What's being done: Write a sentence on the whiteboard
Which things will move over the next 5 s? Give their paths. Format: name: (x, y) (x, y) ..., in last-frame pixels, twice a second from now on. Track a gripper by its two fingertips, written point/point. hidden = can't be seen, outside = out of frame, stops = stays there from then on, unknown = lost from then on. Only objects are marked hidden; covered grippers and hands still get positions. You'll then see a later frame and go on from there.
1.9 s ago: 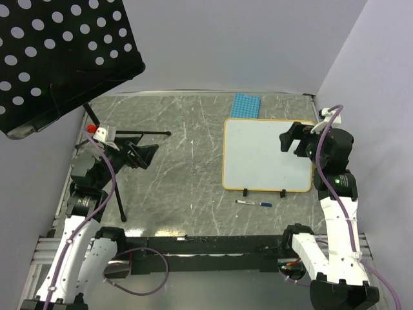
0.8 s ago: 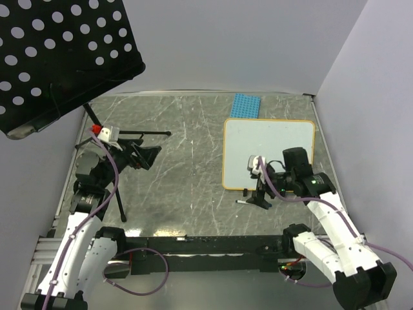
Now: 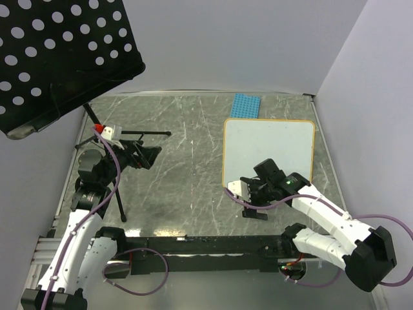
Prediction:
white marker pen: hidden (250, 203) (250, 203) (250, 203) (250, 203) (250, 203) (250, 203) (250, 202) (243, 193) (236, 165) (235, 152)
blue marker cap: hidden (266, 205) (266, 205) (266, 205) (266, 205) (266, 205) (266, 205) (266, 204) (258, 198) (245, 179) (238, 171)
robot's left gripper: (142, 142)/(160, 147) (142, 142)/(160, 147) (143, 142)/(160, 148) (147, 143)/(163, 150) (161, 154)/(172, 159) (166, 158)/(176, 164) (165, 158)/(176, 164) (167, 164)/(176, 169) (180, 173)/(187, 181) (208, 178)/(219, 183) (234, 167)/(243, 169)
robot's right gripper: (250, 216)/(248, 194) (248, 213)/(247, 202) (249, 209)/(249, 205) (249, 205)/(249, 205) (246, 208)/(246, 208) (249, 206)/(250, 194) (251, 207)/(252, 197) (252, 201)/(252, 201) (246, 205)/(246, 205) (236, 161)/(236, 161) (234, 154)/(234, 154)

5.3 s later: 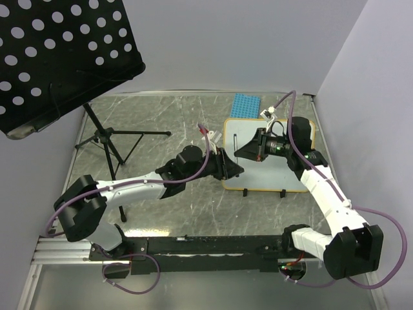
white marker pen: (236, 150) (230, 162) (224, 175) (225, 183) (226, 183) (226, 183) (233, 176) (240, 171) (247, 167) (251, 164) (252, 163)
robot's left gripper: (239, 168)/(243, 169) (224, 180)/(225, 180) (215, 192)/(215, 193) (217, 194)/(217, 195) (217, 195)/(217, 196) (218, 197)/(218, 198) (207, 196)/(208, 197) (192, 192)/(192, 193) (189, 188)/(190, 188) (184, 194)/(186, 194) (175, 192)/(184, 193)
robot's right gripper: (235, 152)/(235, 152) (239, 166)/(241, 152) (235, 186)/(229, 170) (229, 195)/(225, 183) (227, 192)/(224, 183) (225, 186)/(225, 185) (232, 177)/(232, 176) (244, 168)/(245, 167) (251, 164)/(252, 162) stops

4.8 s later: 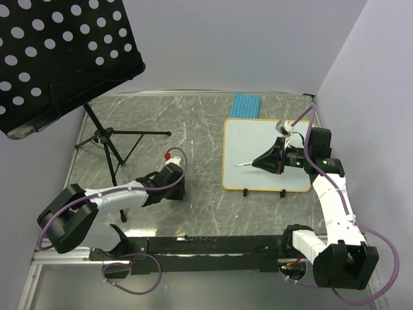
white marker pen: (252, 163) (253, 163) (261, 165) (272, 162) stops
robot's left gripper: (177, 193)/(184, 193) (168, 180)/(188, 181) (175, 164)/(192, 168) (196, 166)/(208, 173) (213, 159)/(222, 165) (220, 149)/(227, 153) (229, 153)/(230, 155) (233, 155)/(234, 156) (235, 146)/(235, 147) (236, 144)/(236, 144) (235, 142)/(235, 142)
robot's right gripper: (253, 162)/(253, 161) (254, 163)/(254, 162) (263, 166)/(263, 164) (276, 162)/(277, 161) stops

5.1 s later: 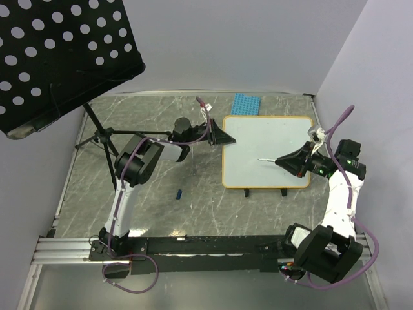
white marker pen: (275, 161) (277, 156) (275, 145) (252, 152) (234, 154) (230, 147) (229, 140) (224, 136) (219, 133) (215, 132) (208, 127)
yellow-framed whiteboard: (267, 152) (269, 136) (256, 112) (229, 112) (220, 128) (217, 135) stops
robot's left gripper: (235, 140)/(235, 140) (235, 130)/(235, 130) (219, 107)/(219, 108) (196, 113)/(196, 113) (190, 129)/(190, 129) (189, 134)/(189, 134) (188, 137)/(188, 137) stops
robot's right gripper: (276, 160)/(277, 159) (278, 156)/(279, 154) (275, 146)/(275, 144) (252, 150)/(253, 149) (234, 155)/(234, 153) (229, 149)/(229, 147) (227, 141)/(227, 139) (222, 134)/(223, 132) (217, 134)/(218, 132) (213, 133)/(213, 131) (206, 128)/(206, 126)

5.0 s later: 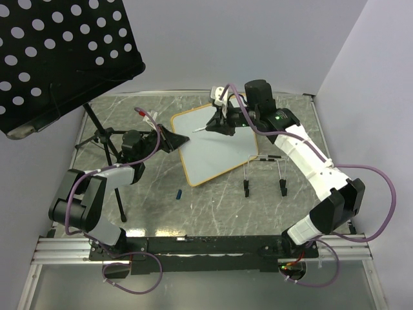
white marker pen: (208, 127) (205, 131) (206, 126) (204, 126) (206, 135) (207, 136) (205, 130) (204, 128) (204, 126) (206, 128) (208, 132)
robot's right gripper: (206, 128)/(206, 126) (202, 131)/(202, 129) (201, 126)/(202, 124) (200, 127)/(201, 125) (202, 136)/(203, 134) (204, 139)/(204, 137) (200, 128)/(201, 126) (200, 128)/(201, 127) (202, 126)/(203, 124) (204, 128)/(205, 126) (202, 134)/(203, 132)

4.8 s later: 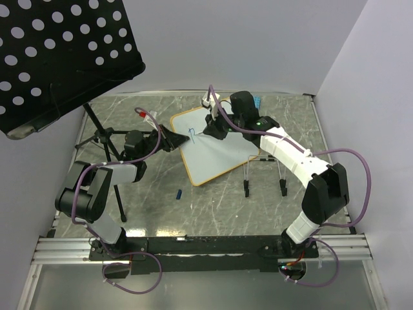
white marker pen: (208, 131) (208, 133) (209, 136) (211, 140) (209, 137) (208, 133) (211, 130) (213, 129) (212, 131) (212, 133) (214, 137)
robot's right gripper: (204, 132)/(204, 130) (203, 134)/(204, 133) (207, 134)/(208, 132) (208, 139)/(209, 137) (205, 139)/(206, 137) (204, 133)/(205, 132) (209, 129)/(210, 128) (209, 128)/(210, 127) (209, 132)/(210, 130) (209, 134)/(210, 133) (210, 138)/(211, 137)

